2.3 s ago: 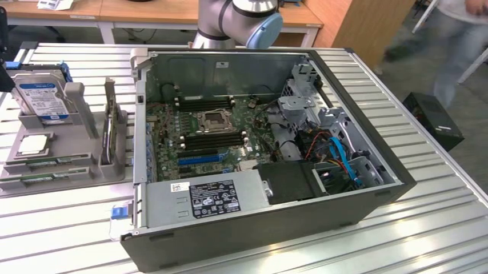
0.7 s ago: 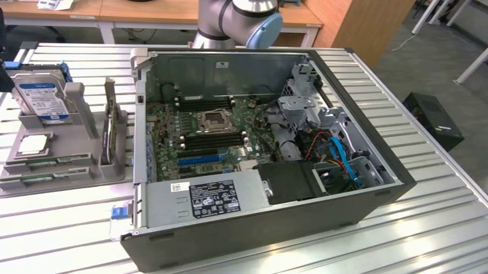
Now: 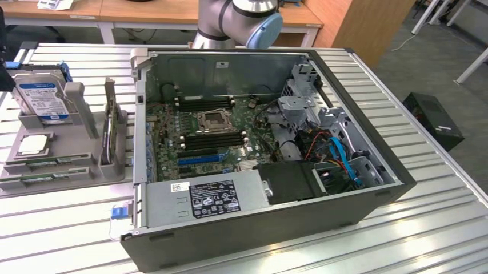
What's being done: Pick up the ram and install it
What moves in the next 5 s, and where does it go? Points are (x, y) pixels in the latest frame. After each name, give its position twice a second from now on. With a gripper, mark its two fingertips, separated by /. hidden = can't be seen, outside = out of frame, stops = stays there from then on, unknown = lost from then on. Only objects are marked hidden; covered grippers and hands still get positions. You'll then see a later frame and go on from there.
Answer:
black robot gripper: (8, 91)/(13, 82) (8, 90)/(14, 82) (8, 90)/(15, 81) (8, 91)/(15, 81) (8, 92)/(16, 81) (8, 93)/(16, 80) (8, 94)/(17, 80) (10, 96)/(18, 82) (12, 99)/(20, 84) (14, 102)/(21, 88) (16, 106)/(24, 92)

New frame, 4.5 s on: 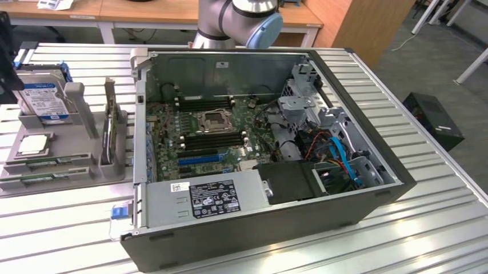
black robot gripper: (14, 102)/(21, 88) (16, 106)/(24, 92) (18, 109)/(26, 95) (20, 112)/(28, 98) (22, 114)/(29, 101) (24, 117)/(31, 103) (26, 120)/(33, 106) (28, 122)/(34, 109) (30, 125)/(36, 112) (32, 128)/(38, 114) (34, 131)/(40, 117)

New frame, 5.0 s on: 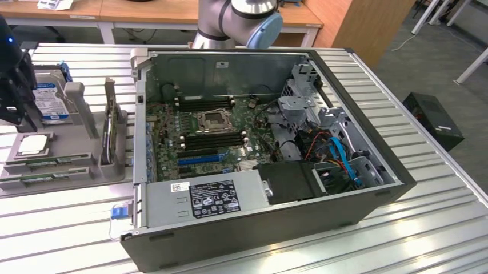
black robot gripper: (34, 131)/(40, 117) (35, 133)/(41, 119) (37, 135)/(43, 122) (38, 138)/(44, 124) (40, 140)/(46, 126) (41, 141)/(47, 128) (42, 144)/(48, 130) (43, 146)/(49, 132) (44, 148)/(50, 134) (45, 149)/(52, 135) (46, 151)/(52, 137)

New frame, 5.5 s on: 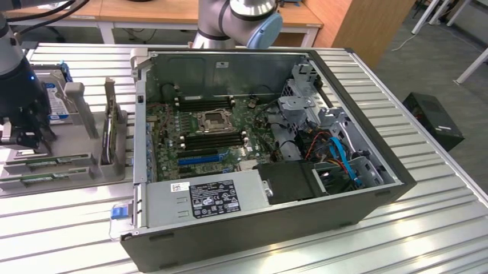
black robot gripper: (47, 153)/(53, 139) (47, 154)/(53, 141) (47, 156)/(53, 142) (47, 157)/(53, 143) (47, 158)/(53, 144) (46, 160)/(52, 147) (46, 163)/(52, 149) (46, 164)/(52, 151) (46, 165)/(52, 151) (47, 167)/(53, 153) (49, 170)/(54, 156)

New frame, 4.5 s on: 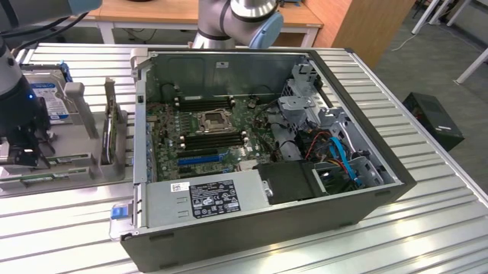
black robot gripper: (47, 167)/(53, 153) (49, 170)/(54, 156) (50, 172)/(55, 158) (51, 174)/(57, 160) (52, 175)/(57, 161) (53, 175)/(58, 161) (53, 175)/(59, 161) stops

